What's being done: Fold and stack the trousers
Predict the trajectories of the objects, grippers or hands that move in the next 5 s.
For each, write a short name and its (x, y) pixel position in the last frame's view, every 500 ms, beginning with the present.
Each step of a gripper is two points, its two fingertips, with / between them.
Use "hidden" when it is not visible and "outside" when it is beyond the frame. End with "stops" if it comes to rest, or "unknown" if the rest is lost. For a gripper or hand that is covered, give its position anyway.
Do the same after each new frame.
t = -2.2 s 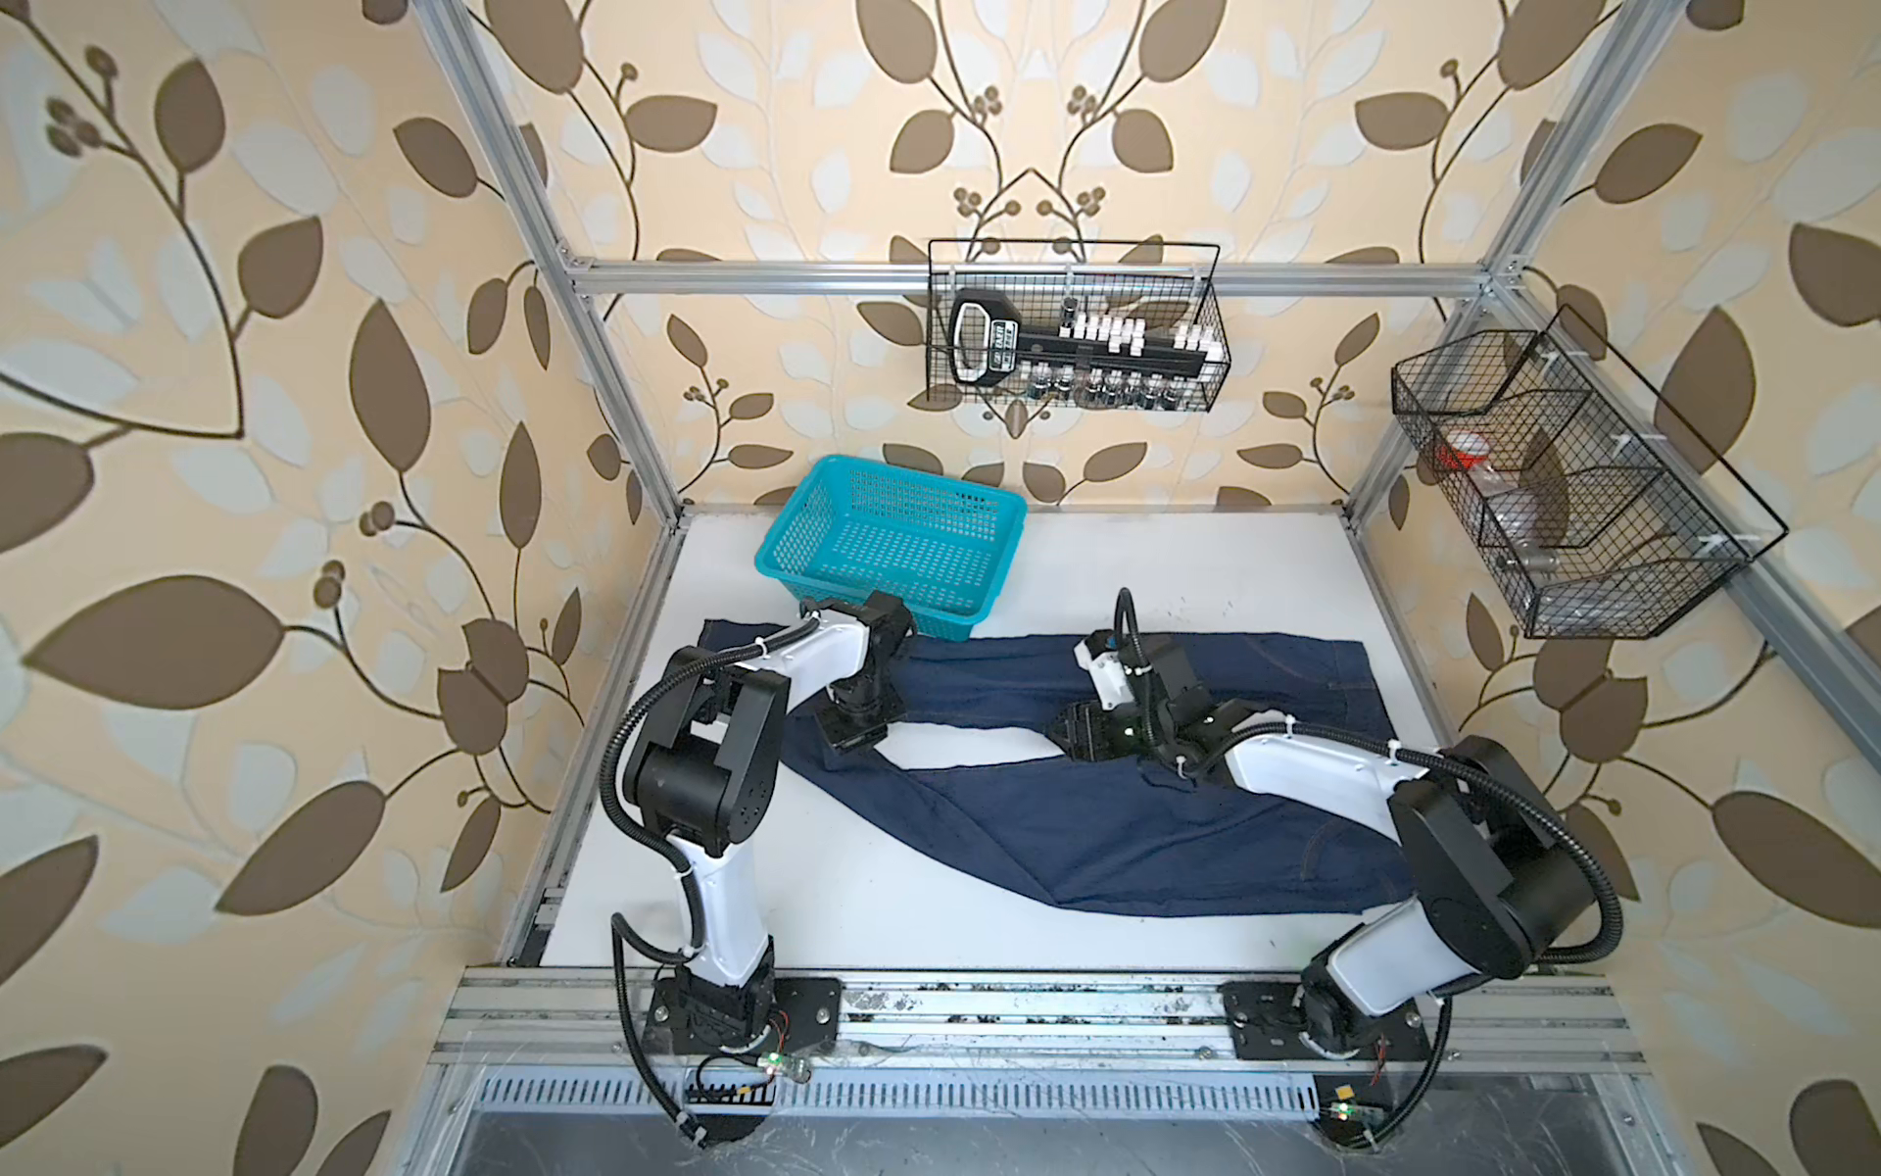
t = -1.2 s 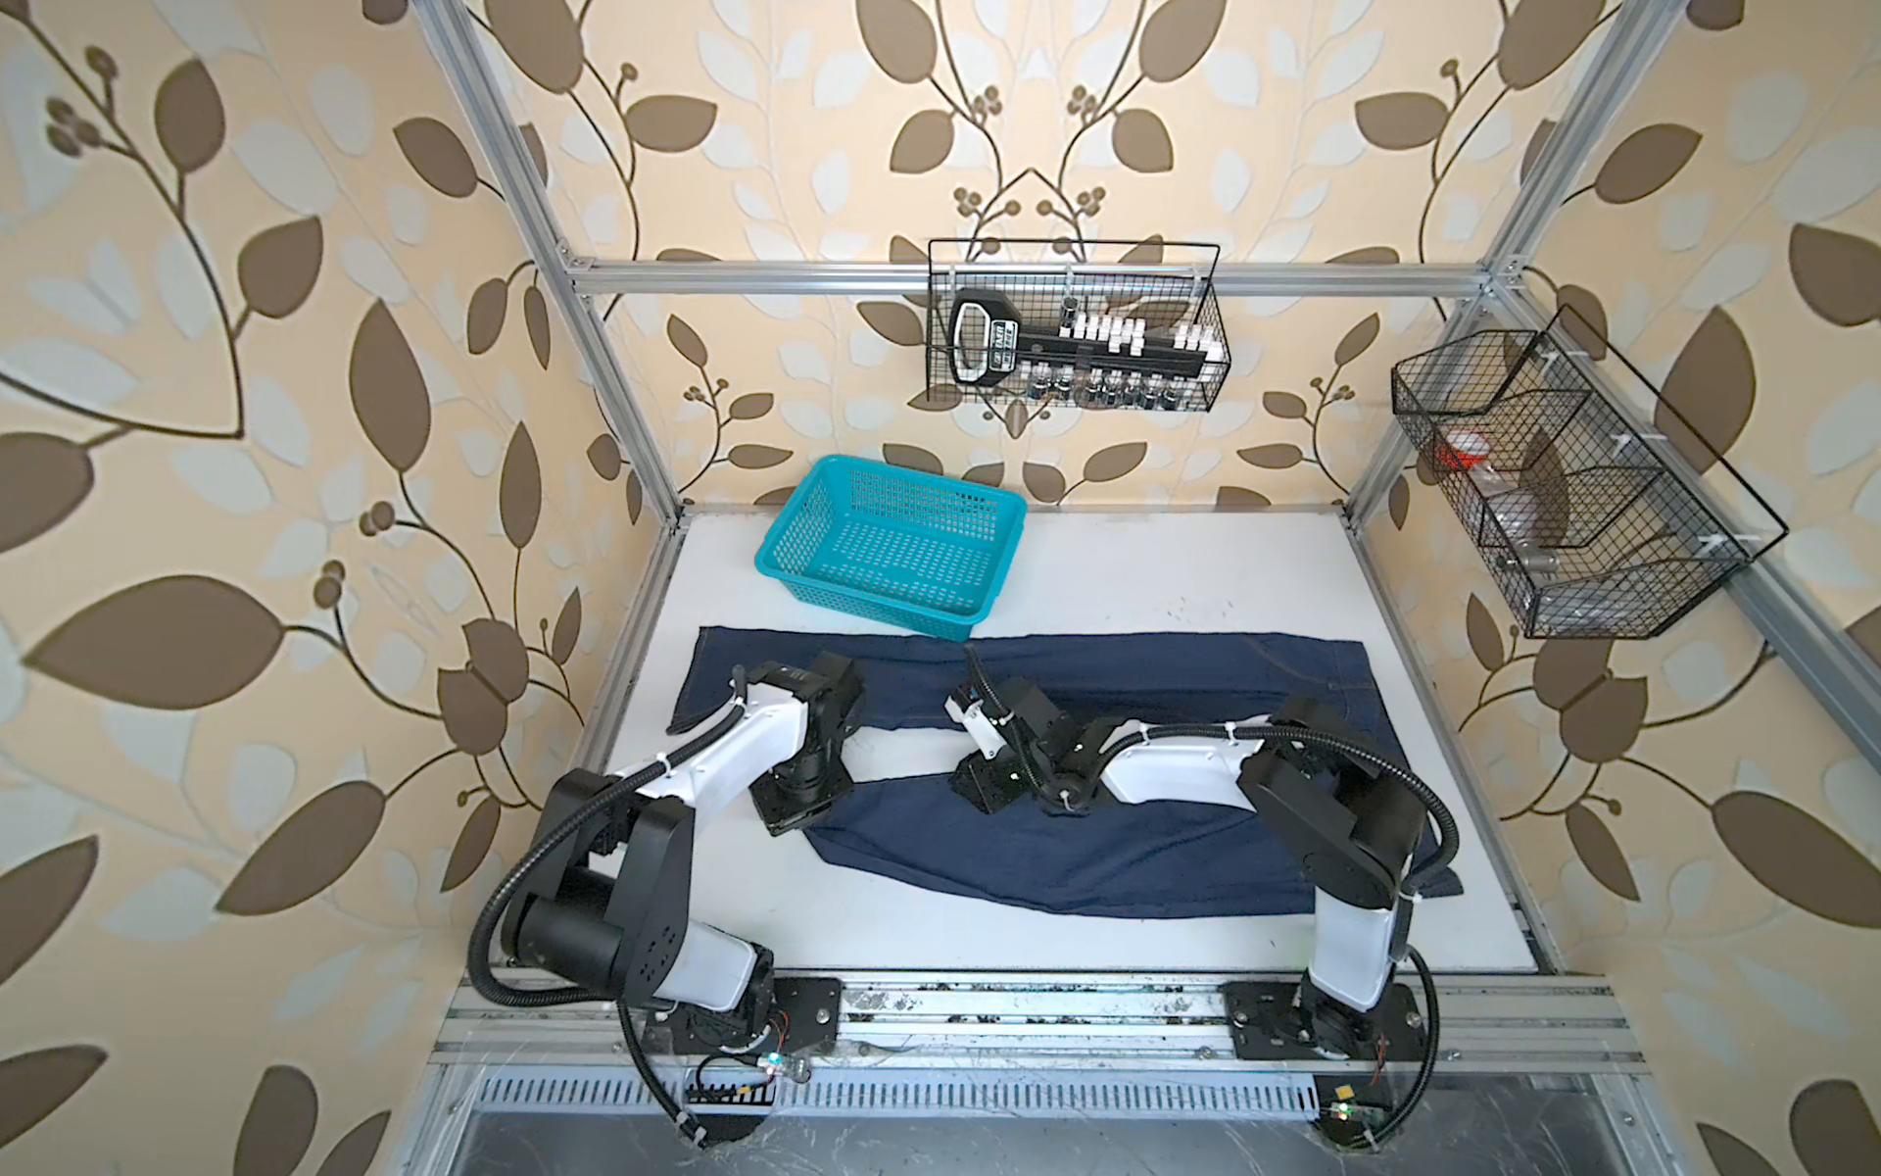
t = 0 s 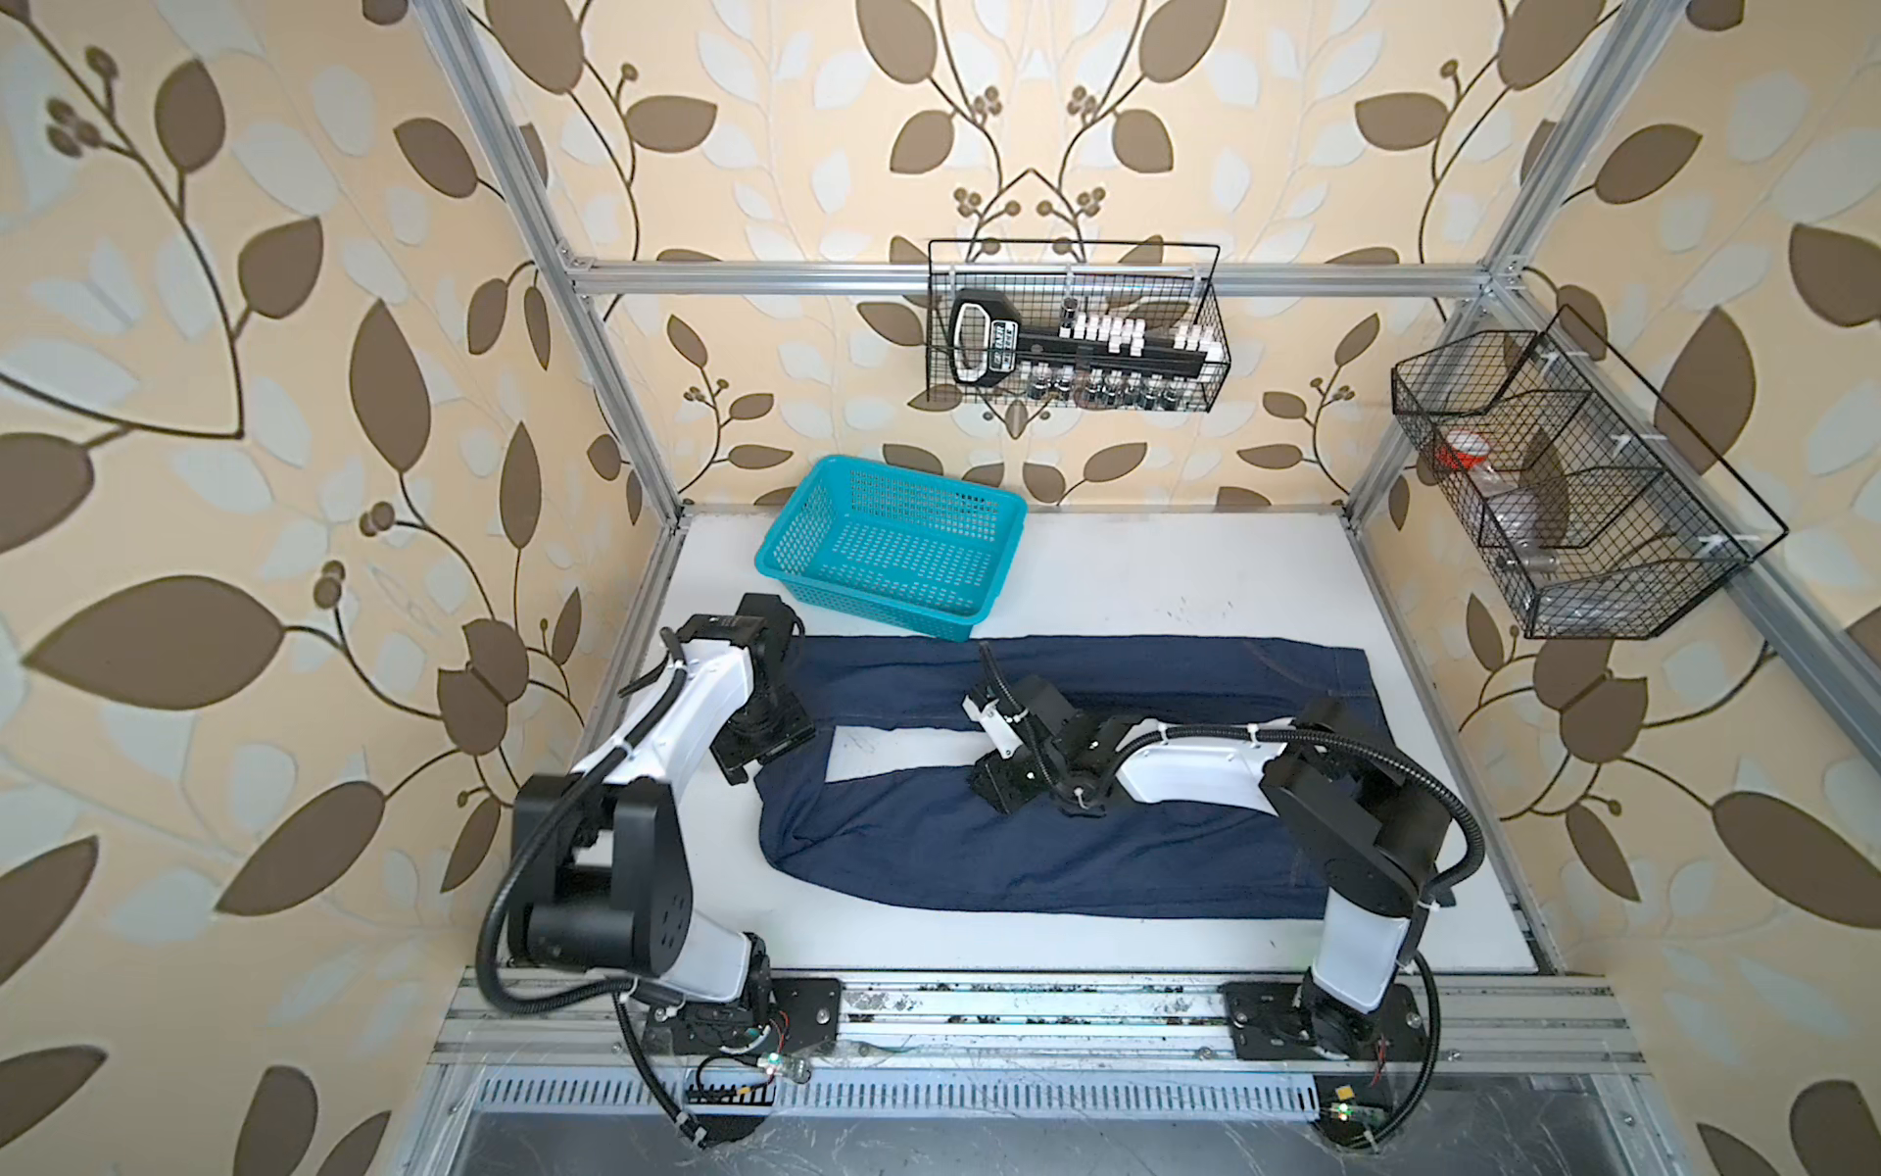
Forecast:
dark blue denim trousers: (1070, 779) (1070, 779) (1070, 779) (1070, 779) (1070, 779) (1070, 779) (1059, 779) (1047, 780) (1038, 782) stops
robot's left gripper: (745, 775)/(791, 750) (791, 767)/(800, 763) (779, 752)/(781, 751) (769, 749)/(800, 734) (795, 732)/(797, 731) (785, 722)/(786, 721) (636, 772)/(637, 771) (623, 830)/(629, 824) (639, 821)/(679, 784) (751, 798)/(785, 770) (733, 808)/(763, 782)
robot's right gripper: (970, 784)/(992, 771) (972, 785)/(993, 772) (974, 782)/(996, 769) (976, 783)/(997, 770) (976, 783)/(997, 771) (977, 781)/(998, 770) (983, 776)/(1005, 765) (987, 766)/(1016, 753) (1048, 712)/(1081, 701) (1176, 754)/(1211, 767) (1144, 790)/(1182, 803)

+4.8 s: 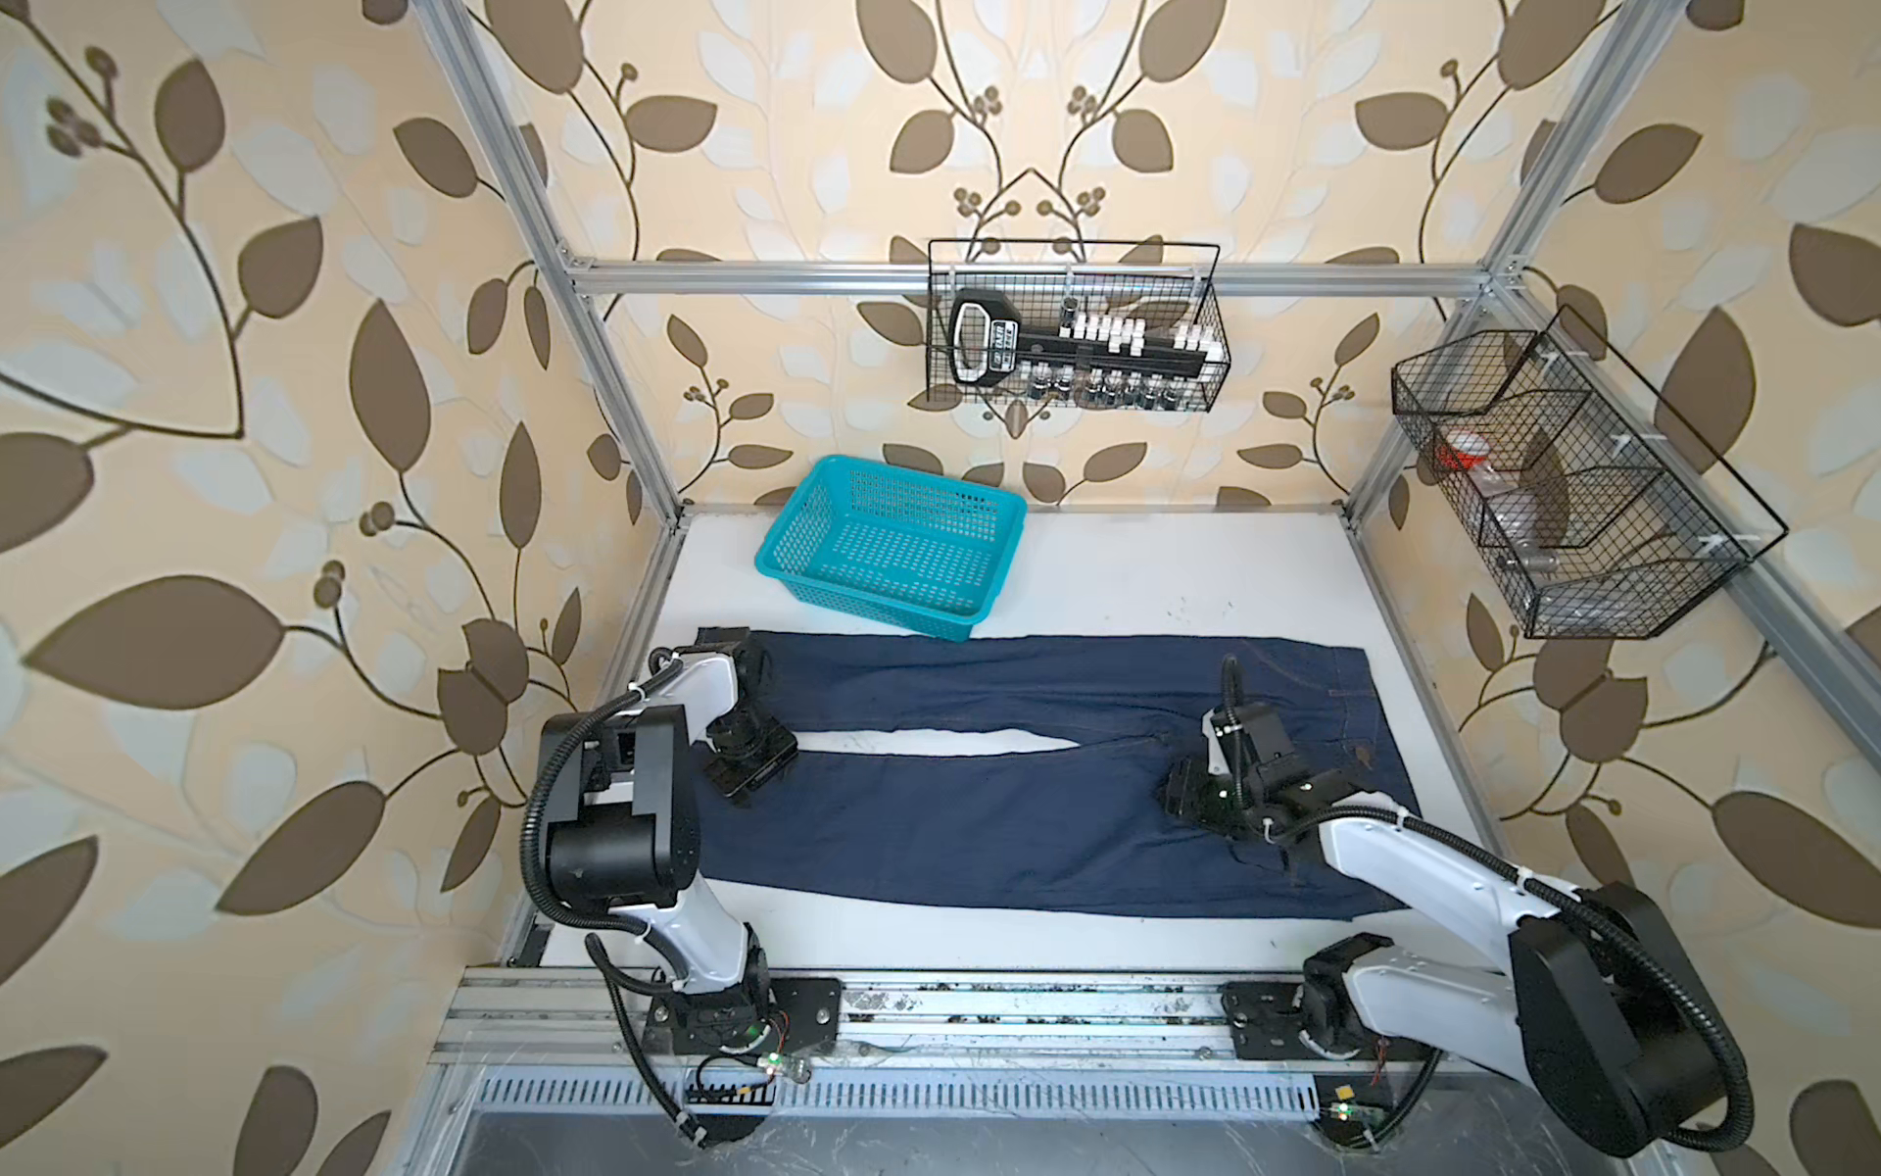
robot's left gripper: (747, 806)/(778, 780) (712, 816)/(749, 783) (723, 765)/(766, 726) (765, 700)/(795, 668) (768, 709)/(796, 678) (756, 743)/(793, 708) (704, 665)/(735, 626) (702, 678)/(728, 648) (706, 666)/(715, 657) stops
robot's right gripper: (1155, 792)/(1193, 806) (1131, 778)/(1172, 790) (1227, 748)/(1269, 771) (1206, 701)/(1242, 717) (1212, 735)/(1249, 752) (1221, 750)/(1264, 767) (1265, 643)/(1309, 663) (1277, 640)/(1320, 663) (1290, 643)/(1331, 667) stops

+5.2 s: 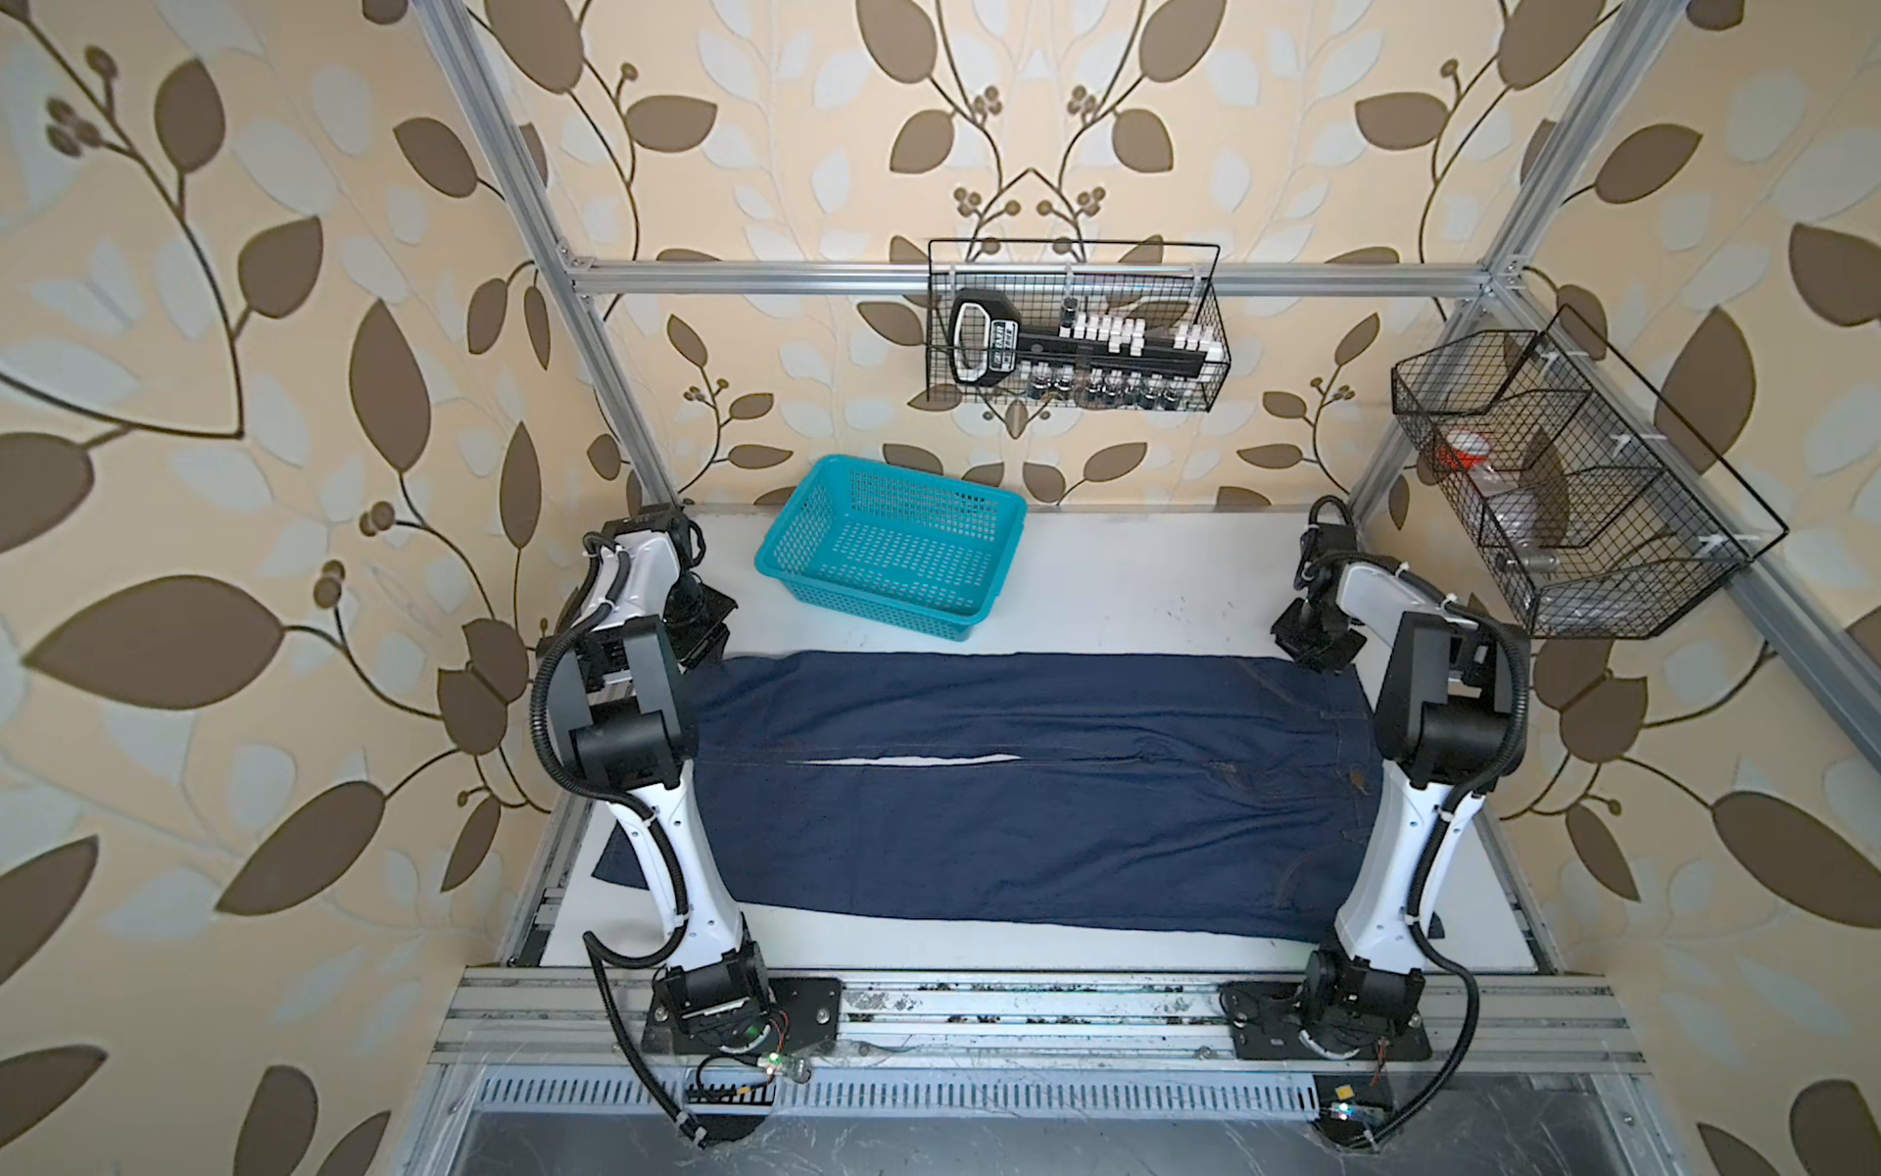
dark blue denim trousers: (1023, 791) (1023, 788) (1043, 767) (1043, 771) (1032, 789) (1034, 808) (1045, 825) stops
robot's left gripper: (715, 659)/(716, 659) (715, 655)/(716, 654) (684, 624)/(684, 623) (659, 647)/(660, 647) (621, 700)/(621, 699) (633, 746)/(634, 745) (632, 830)/(633, 829) (641, 865)/(642, 864) (628, 879)/(634, 858) (675, 850)/(691, 809) (731, 868)/(740, 849)
robot's right gripper: (1301, 660)/(1310, 666) (1308, 654)/(1309, 654) (1315, 594)/(1316, 595) (1336, 607)/(1337, 607) (1366, 667)/(1366, 668) (1392, 751)/(1393, 752) (1398, 830)/(1398, 831) (1408, 861)/(1410, 863) (1415, 824)/(1440, 853) (1245, 764)/(1283, 786) (1207, 791)/(1244, 812)

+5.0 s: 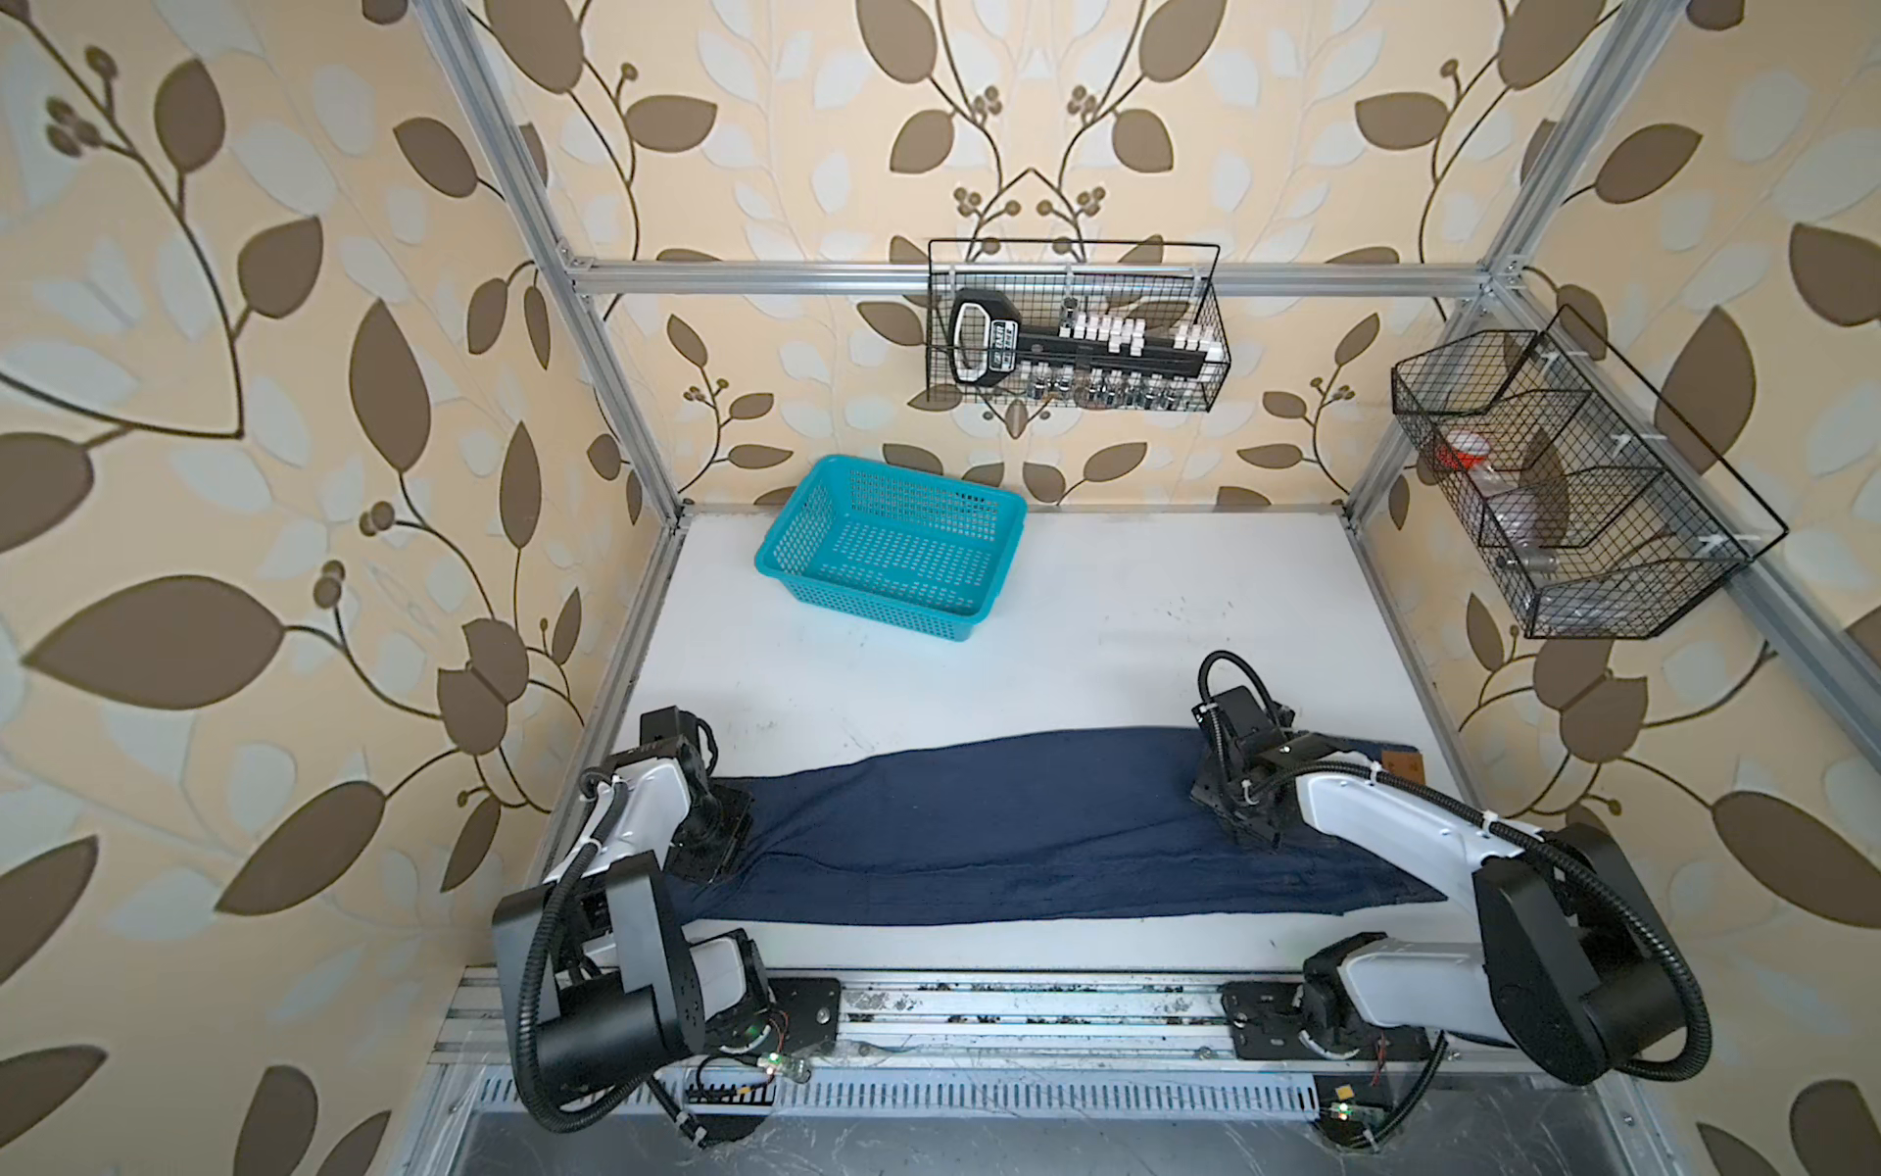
dark blue denim trousers: (1043, 832) (1043, 779) (1040, 753) (1040, 753) (1040, 753) (1040, 753) (1032, 751) (1025, 751) stops
robot's left gripper: (731, 868)/(740, 849) (743, 797)/(755, 779) (717, 748)/(749, 716) (655, 826)/(687, 779) (657, 826)/(676, 786) (663, 813)/(664, 811) (633, 763)/(633, 762) (627, 747)/(628, 747) (625, 745)/(626, 745) (614, 782)/(621, 774) (621, 771)/(657, 732)
robot's right gripper: (1207, 791)/(1244, 812) (1205, 732)/(1240, 750) (1168, 696)/(1207, 693) (1070, 768)/(1094, 737) (1034, 795)/(1051, 759) (1004, 788)/(1018, 755) (1002, 791)/(1010, 765) (998, 777)/(998, 776) (998, 819)/(999, 814) (993, 849)/(998, 820) (1076, 746)/(1103, 726)

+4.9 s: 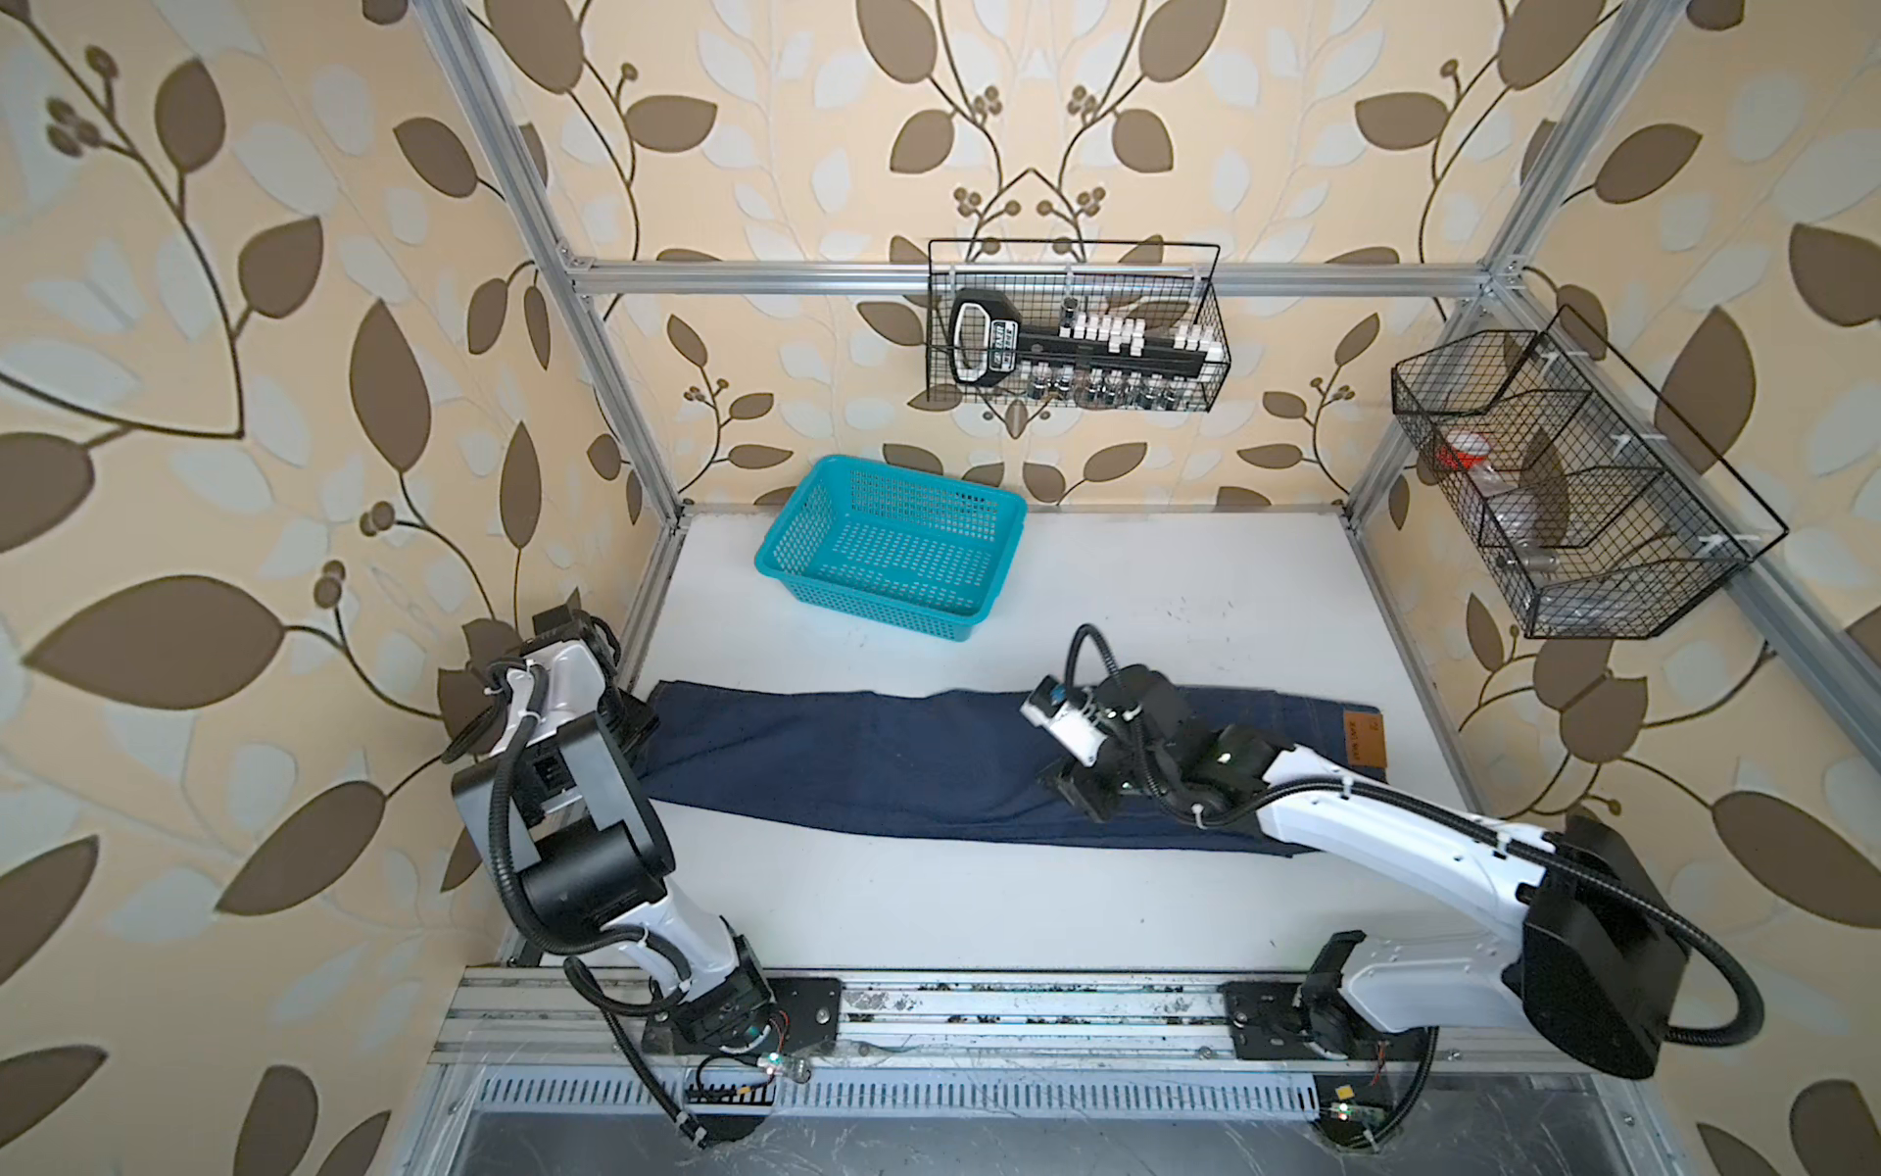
dark blue denim trousers: (1023, 764) (1025, 764) (1026, 762) (1026, 764) (1028, 767) (1029, 767) (1032, 767) (1051, 762) (1069, 761) stops
robot's left gripper: (603, 787)/(638, 749) (784, 749)/(824, 718) (965, 726)/(1009, 713) (974, 760)/(1018, 754) (972, 758)/(1016, 755) (958, 742)/(1003, 742) (846, 712)/(904, 706) (737, 728)/(796, 707) (677, 740)/(738, 719) (660, 731)/(715, 715) (696, 719)/(713, 713)
robot's right gripper: (1038, 781)/(1058, 751) (1239, 742)/(1275, 764) (1273, 797)/(1298, 836) (1296, 779)/(1297, 780) (1290, 843)/(1300, 859) (1322, 769)/(1349, 807) (1227, 729)/(1267, 762) (1262, 731)/(1304, 761) (1291, 729)/(1337, 758) (1255, 700)/(1303, 723) (1253, 697)/(1301, 720)

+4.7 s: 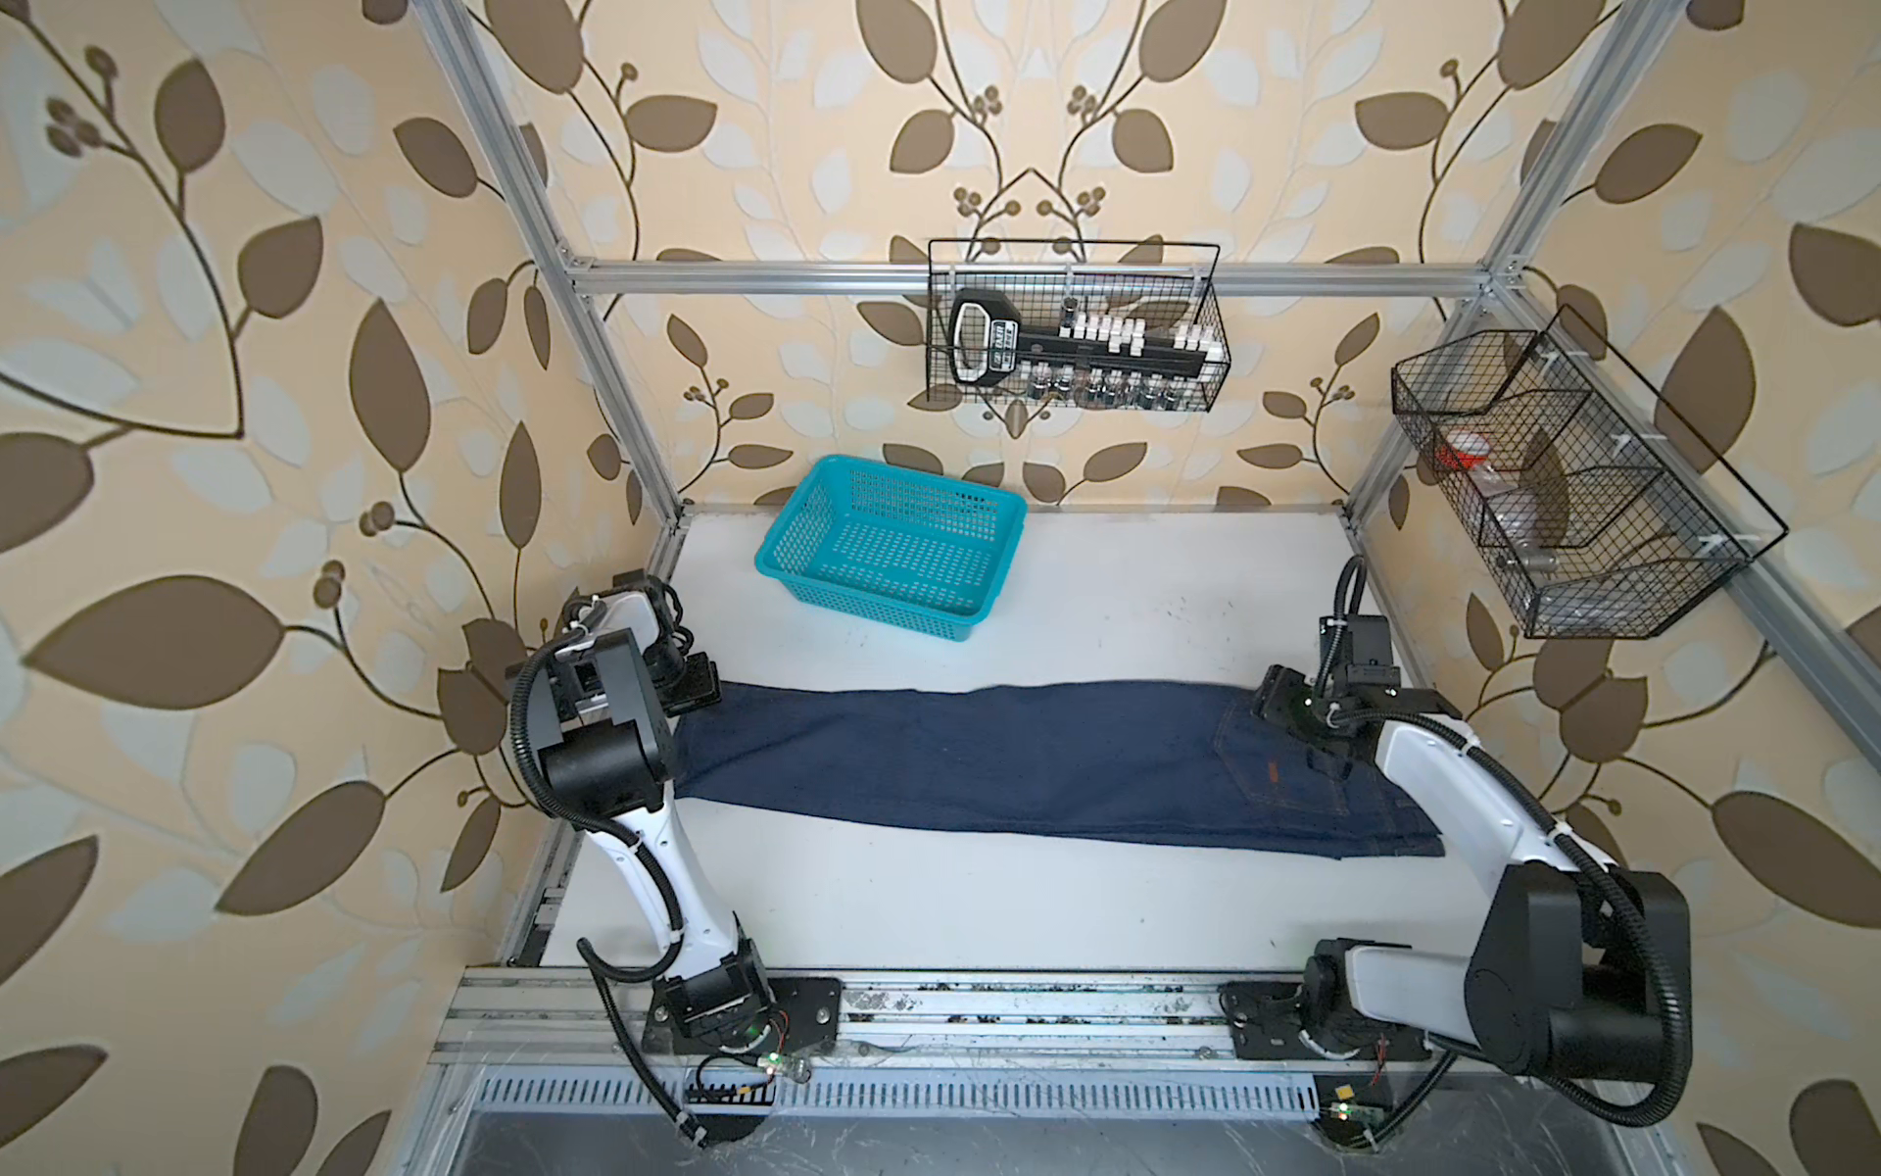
dark blue denim trousers: (1073, 761) (1073, 761) (1078, 761) (1099, 759) (1137, 760) (1156, 764) stops
robot's left gripper: (669, 726)/(716, 712) (709, 713)/(710, 712) (701, 693)/(703, 692) (847, 647)/(848, 646) (1021, 634)/(1023, 632) (1080, 684)/(1082, 682) (1111, 697)/(1142, 685) (1017, 707)/(1063, 705) (895, 753)/(942, 746) (899, 769)/(944, 761) (897, 773)/(942, 766)
robot's right gripper: (1255, 697)/(1303, 721) (1250, 697)/(1297, 720) (1219, 715)/(1264, 737) (1206, 734)/(1251, 755) (1204, 738)/(1248, 760) (1213, 743)/(1256, 766) (1218, 745)/(1261, 768) (1186, 719)/(1227, 730) (1146, 754)/(1169, 757) (1155, 761)/(1157, 761) (1151, 761)/(1152, 761)

